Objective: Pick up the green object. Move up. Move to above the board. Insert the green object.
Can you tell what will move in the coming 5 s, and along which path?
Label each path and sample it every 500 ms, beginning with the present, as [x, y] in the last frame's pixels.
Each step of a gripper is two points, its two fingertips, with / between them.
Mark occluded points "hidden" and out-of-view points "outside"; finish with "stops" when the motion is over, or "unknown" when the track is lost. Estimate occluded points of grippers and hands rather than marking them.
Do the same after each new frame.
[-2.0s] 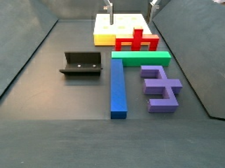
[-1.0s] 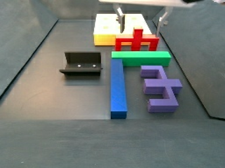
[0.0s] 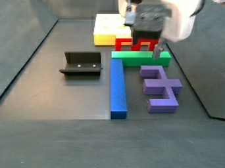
gripper: [134, 44]/[154, 56] [138, 49]/[149, 64] [140, 45]/[142, 59] [140, 47]/[141, 60] [139, 47]/[140, 60] [138, 46]/[140, 59] [139, 47]/[142, 60] [140, 48]/[143, 61] [139, 49]/[143, 62] [140, 51]/[142, 60] [138, 51]/[140, 57]

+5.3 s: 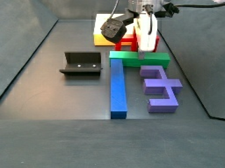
green bar: [140, 60] [139, 59] [142, 51] hidden hidden hidden hidden hidden hidden hidden hidden
gripper: [139, 52]/[140, 57] [138, 51]/[139, 57] [141, 44]/[142, 49] [147, 13]/[149, 17] outside outside outside outside outside outside outside

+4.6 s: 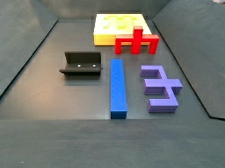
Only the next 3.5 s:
green bar: hidden hidden [132, 4] [132, 12] [131, 16] [131, 19] [131, 20] [130, 21]
gripper: outside outside outside [126, 5]/[135, 4] [125, 10]/[134, 9] [126, 13]/[134, 12] [125, 14]/[133, 13] [124, 15]/[132, 14]

